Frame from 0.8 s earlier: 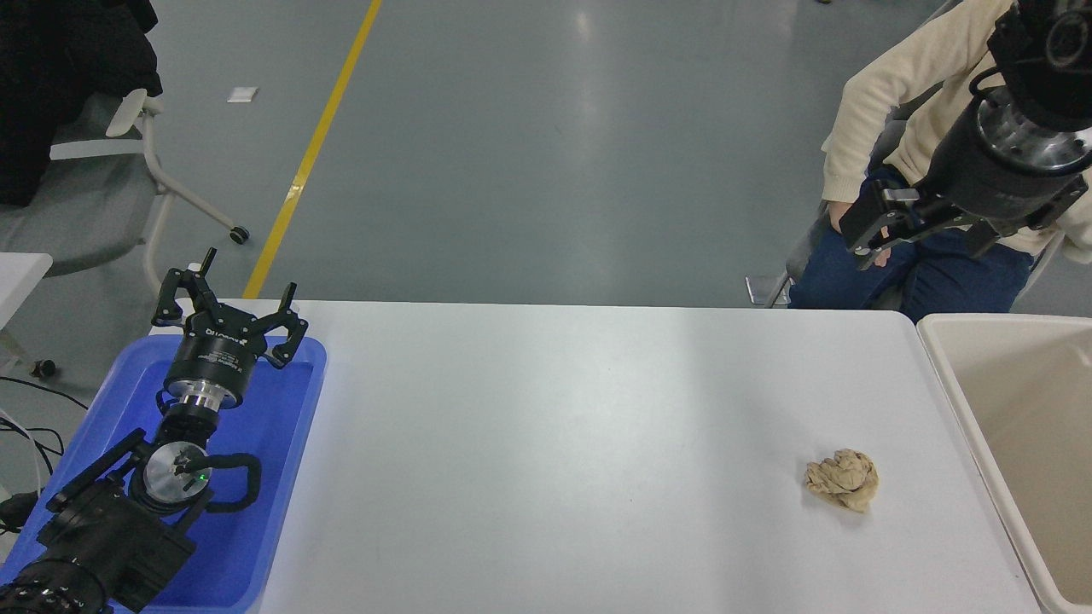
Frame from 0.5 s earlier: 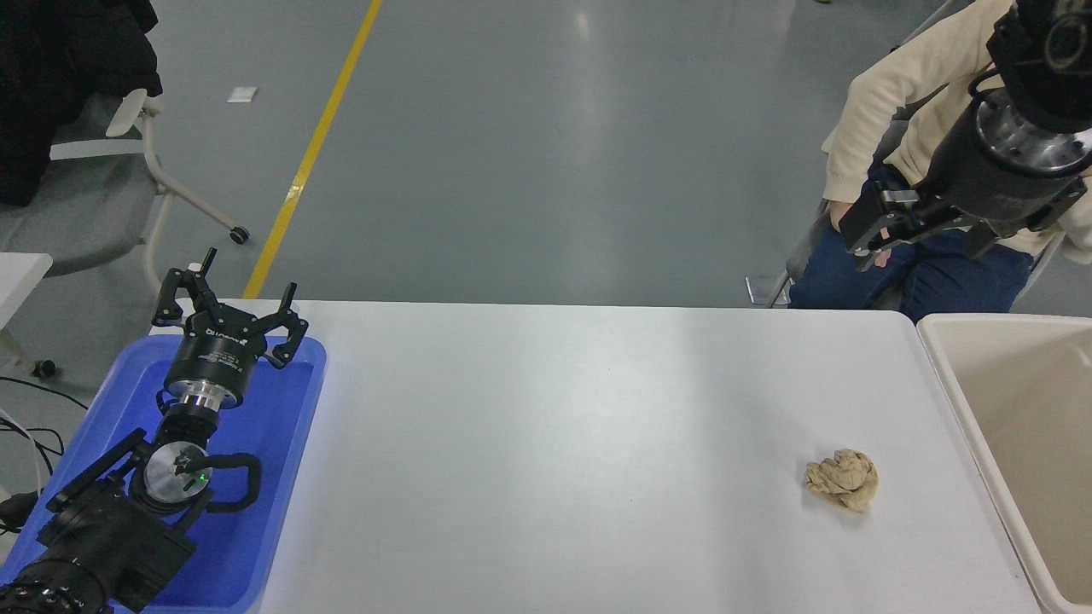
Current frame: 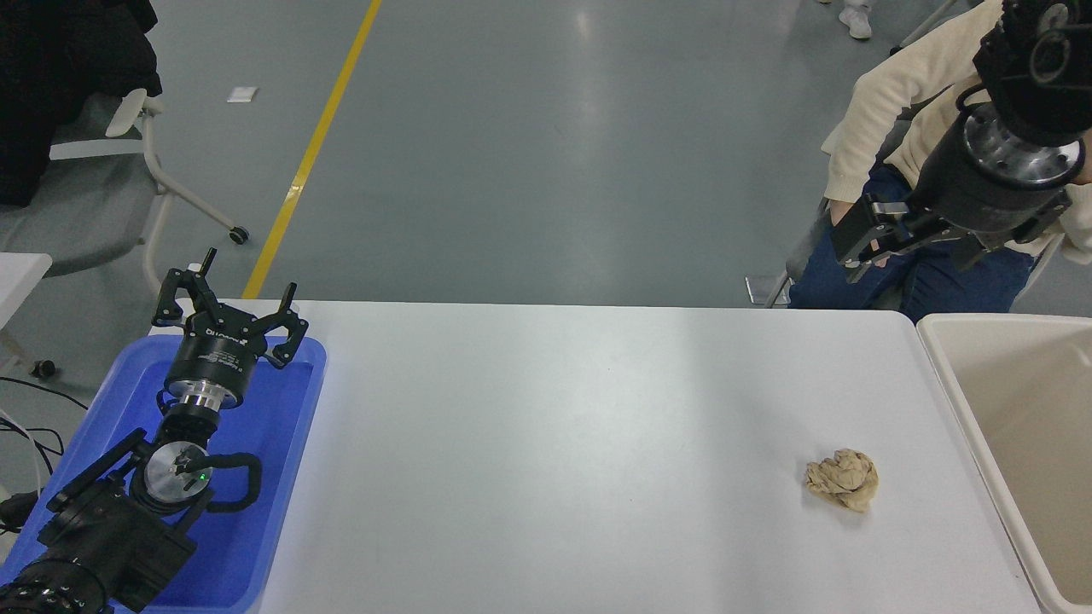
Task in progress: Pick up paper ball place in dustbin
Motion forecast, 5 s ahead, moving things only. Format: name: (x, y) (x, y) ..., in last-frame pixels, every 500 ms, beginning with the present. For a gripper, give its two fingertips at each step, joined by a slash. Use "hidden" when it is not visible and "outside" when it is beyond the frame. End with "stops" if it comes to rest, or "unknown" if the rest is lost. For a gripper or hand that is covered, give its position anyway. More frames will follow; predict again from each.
crumpled brown paper ball: (843, 481) (843, 481) (843, 481) (843, 481) (843, 481) (843, 481) (842, 482) (837, 486) (845, 482) (916, 382) (996, 312)
robot's right gripper: (856, 270)/(956, 260) (846, 278)/(944, 270) (821, 297)/(915, 294) (841, 391)/(927, 387) (843, 440)/(919, 443) (831, 460)/(901, 468) (825, 464)/(890, 473) (844, 483)/(844, 483) (847, 481)/(847, 481) (902, 407)/(902, 407) (995, 290)/(995, 290)

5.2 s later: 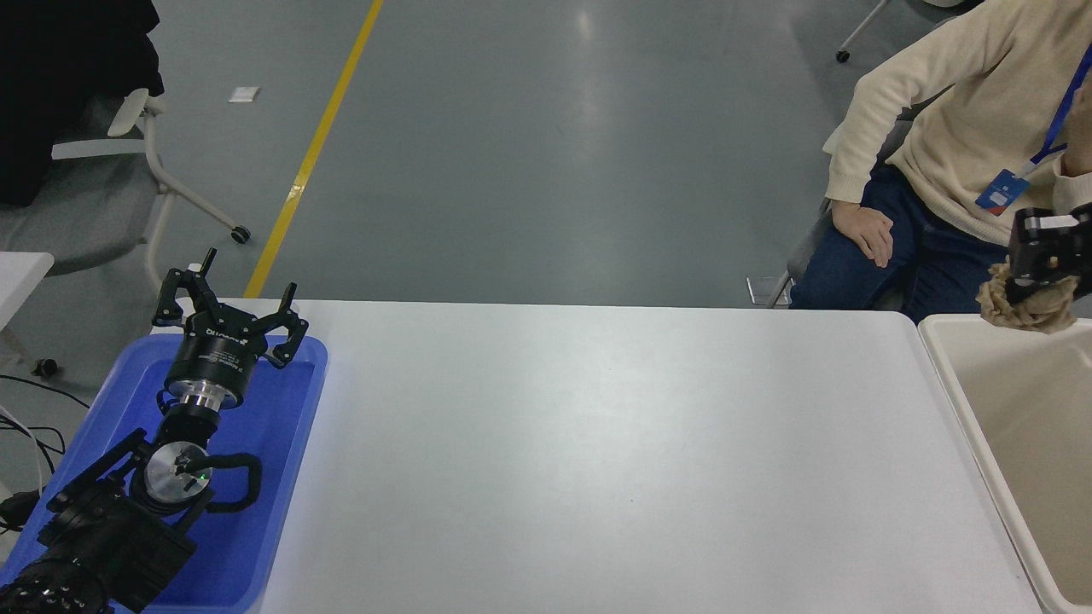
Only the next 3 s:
robot's right gripper: (1032, 293)/(1032, 293) outside outside outside outside outside (1038, 357)/(1051, 424)

